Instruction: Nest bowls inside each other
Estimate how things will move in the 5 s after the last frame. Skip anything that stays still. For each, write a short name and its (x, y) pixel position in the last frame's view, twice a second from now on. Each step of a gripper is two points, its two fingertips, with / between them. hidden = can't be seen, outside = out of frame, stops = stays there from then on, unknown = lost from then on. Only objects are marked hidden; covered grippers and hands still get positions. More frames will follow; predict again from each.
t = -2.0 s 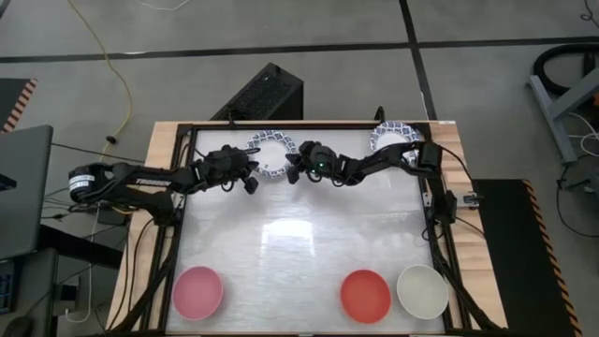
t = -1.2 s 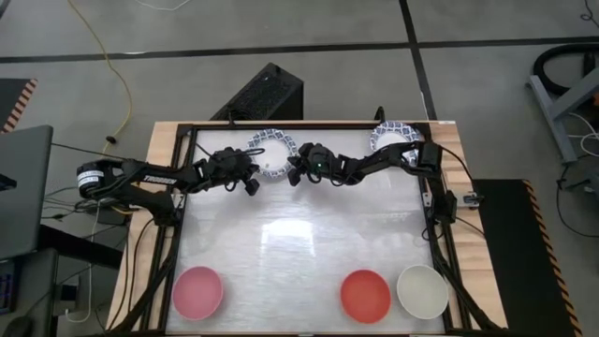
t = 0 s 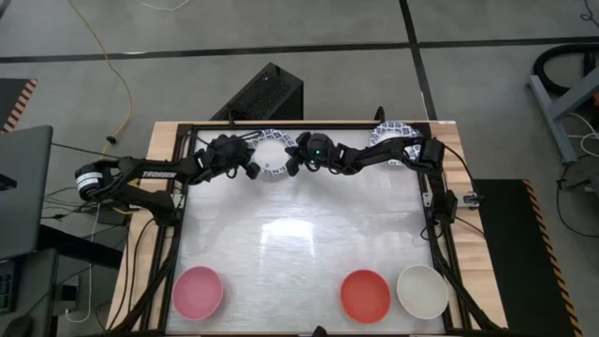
robot's left gripper: (256, 150)/(256, 150) (257, 157)/(257, 157) (258, 156)/(258, 156) (261, 147)/(261, 147) (253, 137)/(253, 137) (251, 142)/(251, 142) (252, 145)/(252, 145) stops
robot's right gripper: (285, 149)/(285, 149) (287, 152)/(287, 152) (291, 151)/(292, 151) (288, 142)/(288, 142) (307, 126)/(309, 124) (351, 143)/(354, 140) (380, 159)/(384, 154) (378, 166)/(388, 156) (377, 168)/(388, 158) (372, 166)/(381, 155) (371, 174)/(379, 163)

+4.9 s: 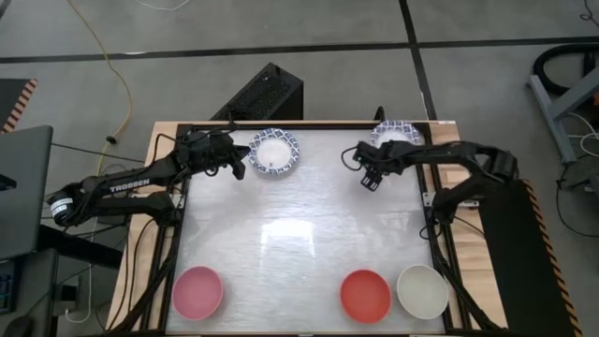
blue patterned paper bowl: (396, 141) (396, 143) (398, 143) (397, 143) (396, 143) (396, 143) (395, 143) (395, 143) (394, 142) (390, 135) (385, 124)
robot's right gripper: (372, 173)/(380, 162) (366, 171)/(375, 160) (365, 161)/(373, 149) (374, 165)/(382, 154) (376, 165)/(382, 156) (378, 162)/(381, 157) (379, 159)/(380, 157) (380, 158)/(380, 158) (381, 159)/(381, 158) (375, 147)/(375, 147) (371, 138)/(371, 138)

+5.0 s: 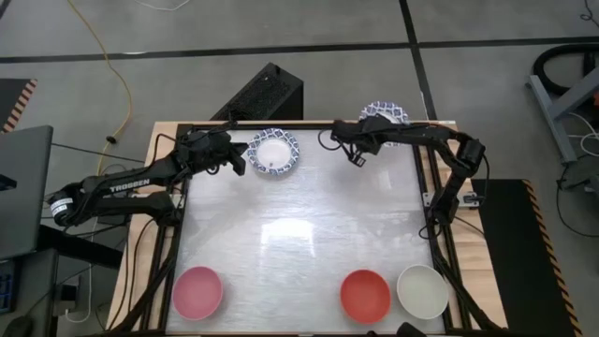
blue patterned paper bowl: (385, 124) (378, 120) (369, 118) (358, 117) (343, 112) (329, 115) (315, 120) (303, 124) (293, 126) (286, 121) (278, 125)
robot's left gripper: (248, 144)/(249, 145) (248, 144)/(249, 145) (248, 145)/(249, 145) (247, 146)/(248, 146) (247, 146)/(248, 147) (247, 147)/(248, 147) (247, 147)/(248, 147) (247, 147)/(248, 147) (247, 147)/(248, 148) (247, 146)/(248, 147) (237, 140)/(237, 140)
robot's right gripper: (371, 138)/(371, 138) (368, 134)/(368, 134) (359, 136)/(359, 135) (352, 137)/(352, 136) (341, 134)/(341, 134) (323, 136)/(323, 135) (317, 141)/(317, 141) (311, 145)/(311, 145) (303, 145)/(303, 145) (299, 143)/(298, 142) (290, 145)/(289, 145)

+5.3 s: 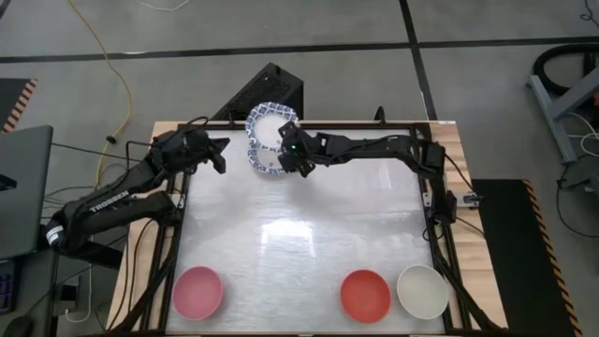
blue patterned paper bowl: (272, 127) (273, 134) (271, 133) (271, 138) (271, 139) (271, 141) (271, 144) stops
robot's left gripper: (230, 139)/(230, 139) (227, 140)/(227, 140) (228, 141)/(228, 141) (221, 138)/(221, 138) (212, 137)/(212, 137) stops
robot's right gripper: (284, 146)/(284, 145) (284, 153)/(283, 153) (281, 153)/(281, 152) (280, 157)/(280, 156) (281, 157)/(280, 157) (280, 158)/(280, 157) (283, 160)/(283, 160) (281, 165)/(281, 165) (282, 167)/(281, 167) (281, 167)/(279, 161) (276, 164)/(275, 158)

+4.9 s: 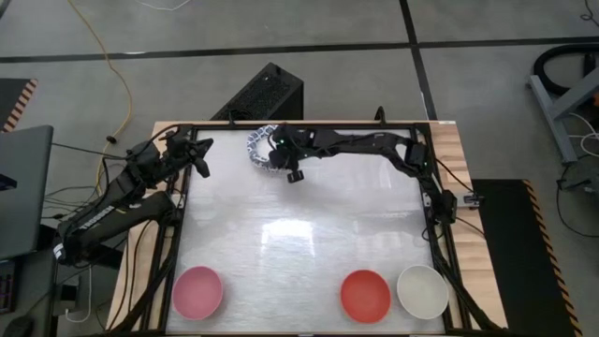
robot's right gripper: (276, 163)/(274, 157) (269, 170)/(269, 165) (274, 146)/(274, 146) (310, 149)/(310, 149) (347, 193)/(347, 192) (382, 231)/(382, 231) (410, 249)/(410, 247) (418, 263)/(419, 252) (421, 270)/(422, 257) (418, 271)/(418, 256) (415, 274)/(415, 259)

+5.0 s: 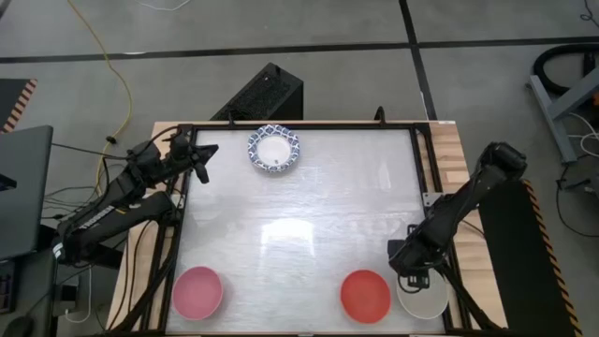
cream bowl: (422, 292) (420, 292) (418, 291) (417, 291) (418, 290) (420, 289) (420, 291) (418, 292) (407, 284) (392, 267) (377, 248)
robot's right gripper: (415, 274)/(415, 259) (415, 274)/(415, 260) (415, 269)/(415, 266) (416, 268)/(416, 267) (417, 267)/(417, 266) (421, 266)/(421, 266) (423, 267)/(423, 266) (421, 270)/(421, 269) (410, 262)/(410, 261) (393, 246)/(393, 245) (379, 230)/(380, 229)

